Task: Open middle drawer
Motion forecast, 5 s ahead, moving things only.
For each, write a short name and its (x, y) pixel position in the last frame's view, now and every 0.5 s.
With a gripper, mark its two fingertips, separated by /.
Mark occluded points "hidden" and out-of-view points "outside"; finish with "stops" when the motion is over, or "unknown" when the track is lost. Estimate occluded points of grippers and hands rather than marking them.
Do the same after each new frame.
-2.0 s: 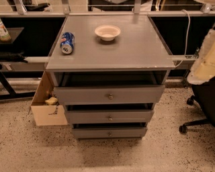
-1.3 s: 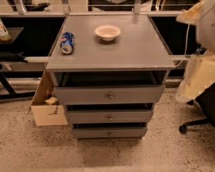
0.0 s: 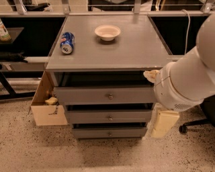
robot gripper: (144, 74)/(154, 136) (132, 97)/(143, 152) (128, 107)/(139, 157) (128, 112)/(138, 158) (128, 116)/(137, 158) (131, 114)/(140, 153) (132, 111)/(139, 144) (132, 108)/(138, 138) (129, 107)/(135, 135) (127, 107)/(132, 132) (127, 110)/(129, 126)

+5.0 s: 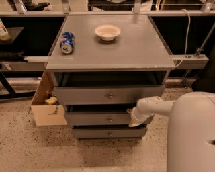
gray drawer with metal knob: (110, 115) (110, 116) (110, 117) (110, 117) (110, 118) (110, 117) (110, 117) (110, 117) (110, 117) (110, 118) (110, 122)
robot gripper: (127, 110)/(129, 126) (127, 112)/(129, 121) (127, 114)/(129, 121) (127, 114)/(129, 121) (127, 115)/(129, 121) (127, 111)/(132, 129) (127, 108)/(134, 136) (127, 110)/(135, 138) (127, 112)/(136, 139) (127, 114)/(133, 136) (127, 122)/(131, 133)

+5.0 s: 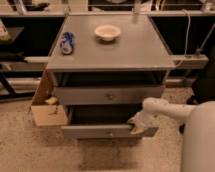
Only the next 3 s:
gray drawer with metal knob: (110, 122) (110, 125) (110, 127) (110, 127) (110, 129) stops
robot gripper: (127, 122)/(131, 133) (128, 130)/(132, 140) (128, 132)/(131, 142) (128, 133)/(131, 143) (128, 136)/(131, 146) stops

